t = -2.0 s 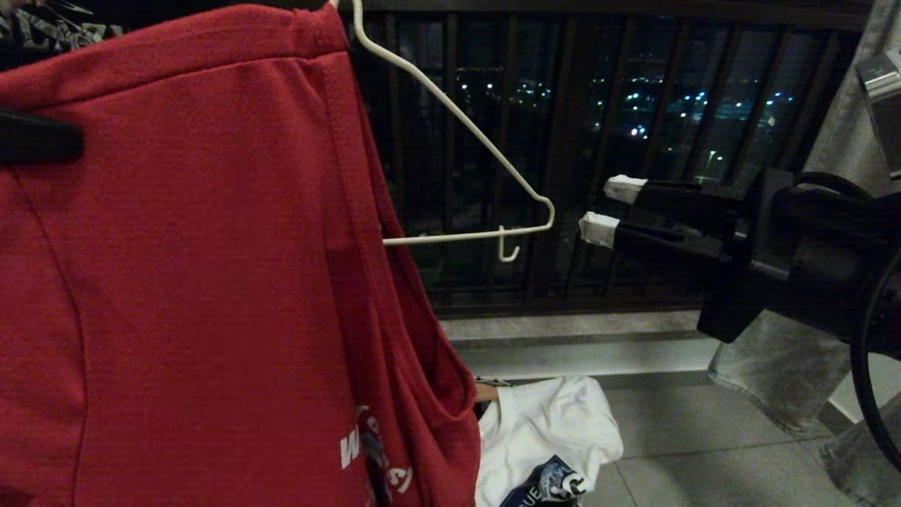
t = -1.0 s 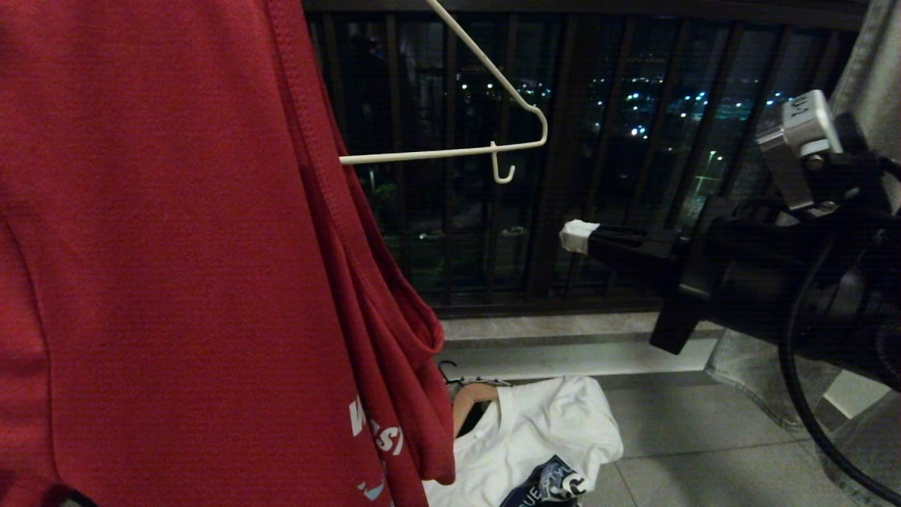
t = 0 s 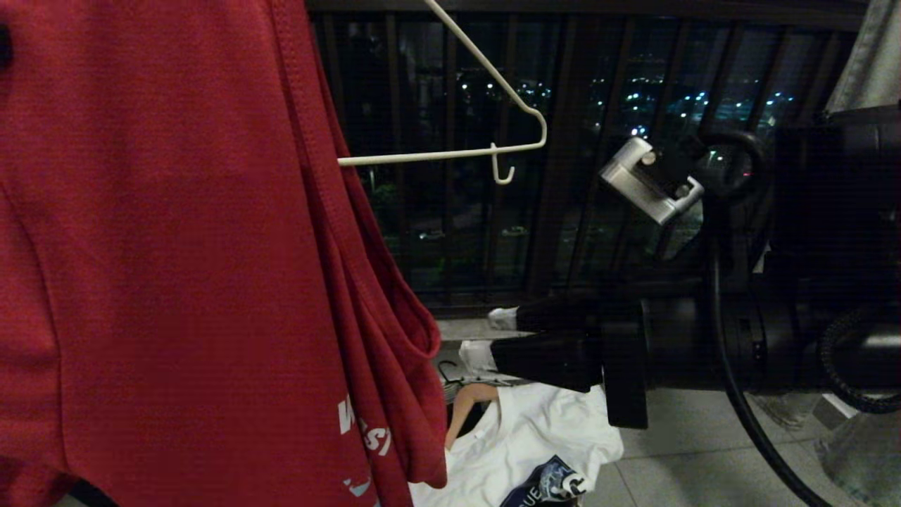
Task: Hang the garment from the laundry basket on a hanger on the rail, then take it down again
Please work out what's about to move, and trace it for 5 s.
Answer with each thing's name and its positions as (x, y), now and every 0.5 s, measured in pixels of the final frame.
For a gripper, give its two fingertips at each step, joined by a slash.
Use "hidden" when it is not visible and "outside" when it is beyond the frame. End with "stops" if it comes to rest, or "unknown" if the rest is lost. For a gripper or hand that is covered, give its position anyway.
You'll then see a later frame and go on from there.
white wire hanger: (268, 77) (265, 76) (263, 70) (262, 68) (262, 67) (262, 65) (262, 56) (262, 52) (262, 49) (262, 48) (259, 62)
robot's left gripper: (22, 26)/(18, 24) (10, 29)/(5, 27) outside outside outside outside outside outside outside outside outside
robot's right gripper: (478, 355)/(504, 323) (430, 320)/(479, 306) (411, 332)/(469, 316) (414, 315)/(472, 308) (416, 297)/(474, 299) (410, 307)/(470, 306) (408, 331)/(468, 318) (403, 321)/(465, 314) (402, 295)/(465, 296) (397, 303)/(461, 303) (422, 304)/(443, 303)

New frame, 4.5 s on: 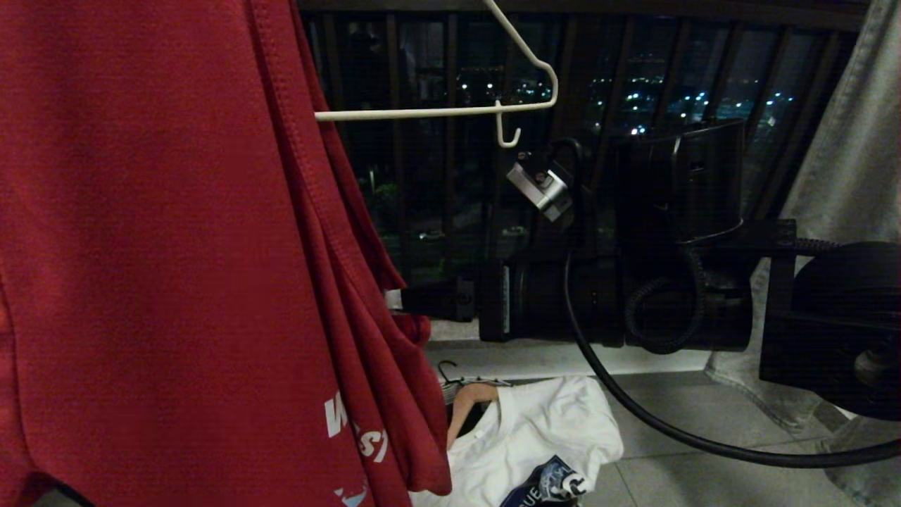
red printed T-shirt: (183, 268) (191, 268) (200, 268) (208, 270) (215, 277) (222, 289) (231, 310) (239, 331) (257, 345) (275, 351) (307, 355)
white wire hanger: (262, 48) (259, 63) (255, 77) (248, 98) (233, 131) (222, 160) (222, 185) (222, 210) (243, 227) (275, 233) (324, 228)
robot's left gripper: outside outside outside outside outside outside outside (17, 267)/(16, 275) (59, 289)/(59, 296) (135, 277)/(138, 283) (220, 278)/(223, 283)
robot's right gripper: (399, 303)/(460, 303) (426, 303)/(441, 303) (458, 267)/(459, 267) (474, 253)/(475, 253) (482, 244)/(484, 244) (487, 241)/(488, 241) (492, 236)/(493, 236) (496, 232)/(497, 232) (504, 218)/(505, 219) (520, 201)/(521, 201) (535, 180)/(536, 181)

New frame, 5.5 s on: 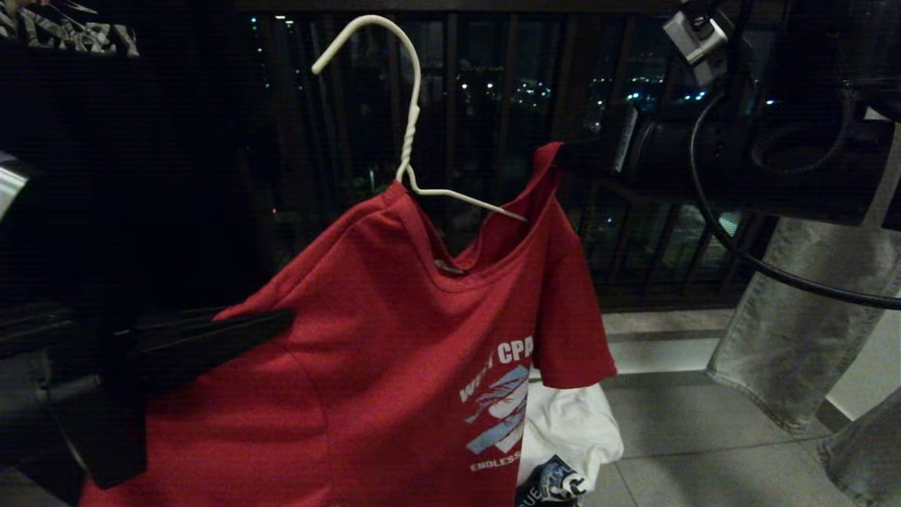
red printed T-shirt: (374, 361) (411, 355) (445, 343) (479, 329) (485, 319) (483, 309) (482, 300) (468, 315) (458, 312) (459, 290) (452, 270)
white wire hanger: (383, 234) (420, 242) (447, 247) (473, 252) (482, 237) (486, 217) (489, 197) (488, 192) (487, 166) (485, 142) (474, 116)
robot's left gripper: (298, 305)/(301, 309) (360, 311)/(364, 315) (409, 300)/(413, 304) (431, 327)/(435, 330) (437, 324)/(441, 327) (427, 298)/(432, 301) (425, 288)/(430, 292) (428, 286)/(434, 291) (417, 265)/(424, 270) (404, 246)/(410, 251) (388, 219)/(395, 224)
robot's right gripper: (553, 161)/(554, 161) (568, 139)/(569, 140) (578, 116)/(579, 117) (591, 99)/(592, 100) (557, 113)/(558, 115) (532, 134)/(533, 135) (549, 111)/(550, 113) (546, 118)/(548, 119) (532, 127)/(534, 128) (560, 105)/(563, 105) (512, 112)/(590, 117)

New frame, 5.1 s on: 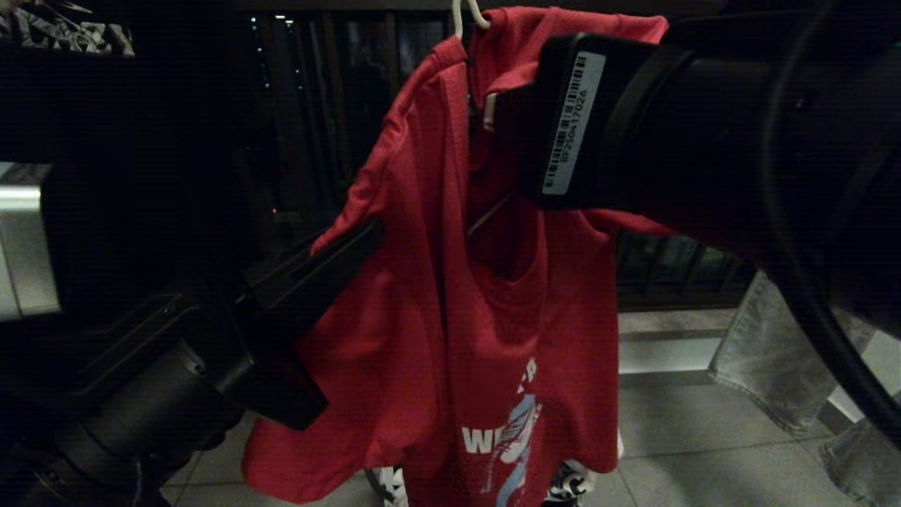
red printed T-shirt: (450, 268) (443, 246) (443, 246) (441, 244) (423, 244) (421, 249) (417, 254) (407, 261) (394, 270) (369, 270) (355, 282)
white wire hanger: (473, 113) (459, 92) (451, 85) (447, 75) (431, 73) (428, 75) (426, 81) (421, 91) (412, 100) (388, 97) (378, 117)
robot's left gripper: (385, 214)/(392, 218) (365, 191)/(372, 194) (358, 185)/(365, 188) (346, 168)/(353, 171) (331, 162)/(337, 164) (321, 159)/(327, 161) (333, 176)/(339, 179) (325, 181)/(331, 184) (318, 178)/(324, 180) (295, 173)/(300, 175) (284, 185)/(289, 187)
robot's right gripper: (501, 116)/(589, 120) (444, 176)/(581, 164) (535, 185)/(622, 173) (646, 206)/(649, 205) (678, 196)/(681, 194) (677, 185)/(680, 184) (665, 161)/(668, 159) (676, 139)/(679, 137) (684, 137)/(687, 135) (681, 153)/(684, 152) (683, 159)/(686, 157)

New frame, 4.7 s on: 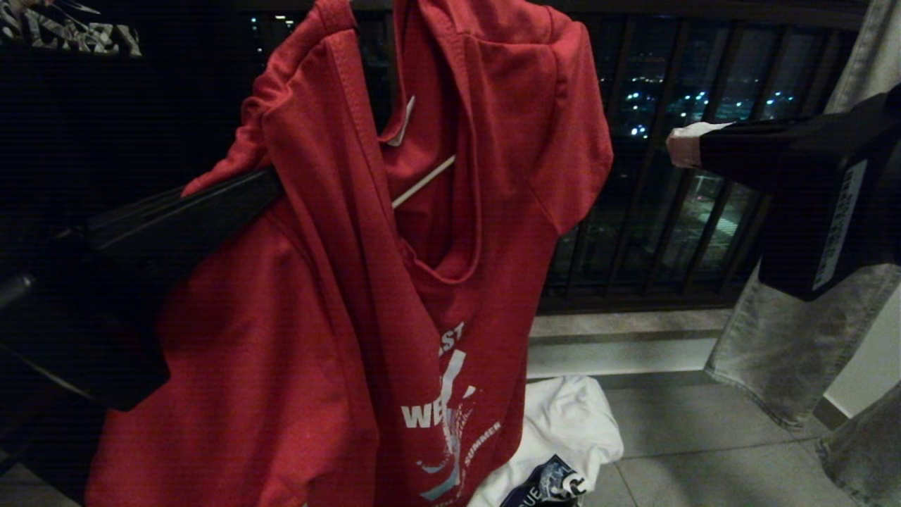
red printed T-shirt: (358, 270) (353, 292) (370, 316) (396, 343) (422, 370) (432, 401) (412, 400) (398, 386) (393, 373) stops
white wire hanger: (377, 96) (379, 136) (395, 184) (416, 236) (438, 289) (452, 331) (436, 328) (419, 313) (408, 299) stops
robot's left gripper: (281, 165)/(287, 167) (280, 204)/(284, 206) (248, 251)/(248, 256) (198, 311)/(192, 321) (199, 391)/(191, 407) (227, 452)/(222, 471) (202, 448)/(196, 468) (157, 443)/(147, 465) (119, 443)/(106, 467) (109, 439)/(95, 464) (109, 439)/(95, 463)
robot's right gripper: (684, 152)/(687, 151) (700, 135)/(703, 133) (732, 132)/(734, 129) (782, 148)/(783, 145) (883, 194)/(880, 189) (768, 306)/(726, 209) (704, 375)/(644, 218) (669, 425)/(600, 240) (643, 448)/(575, 250) (632, 486)/(558, 266) (618, 506)/(545, 276)

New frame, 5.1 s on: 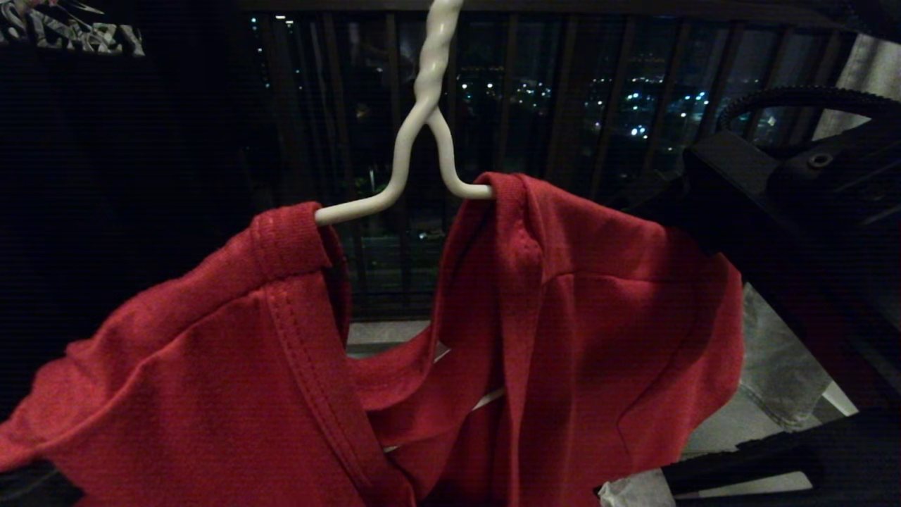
red printed T-shirt: (387, 377) (395, 377) (415, 385) (433, 393) (440, 395) (450, 397) (465, 397) (464, 386) (450, 324) (452, 261) (478, 245)
white wire hanger: (405, 299) (420, 306) (430, 325) (439, 344) (443, 350) (443, 351) (450, 346) (451, 323) (440, 220) (440, 115) (464, 87)
robot's left gripper: (108, 439)/(94, 464) (73, 406)/(55, 431) (74, 401)/(56, 426) (76, 406)/(58, 430) (81, 404)/(63, 428) (85, 336)/outside (95, 269)/outside outside outside outside outside
robot's right gripper: outside/(544, 276) (597, 440)/(552, 296) (582, 364)/(578, 351) (588, 362)/(584, 349) (593, 369)/(588, 356) (596, 371)/(591, 358) (604, 368)/(599, 355) (605, 357)/(602, 345) (570, 245)/(569, 237) (574, 166)/(575, 161) (583, 150)/(585, 145)

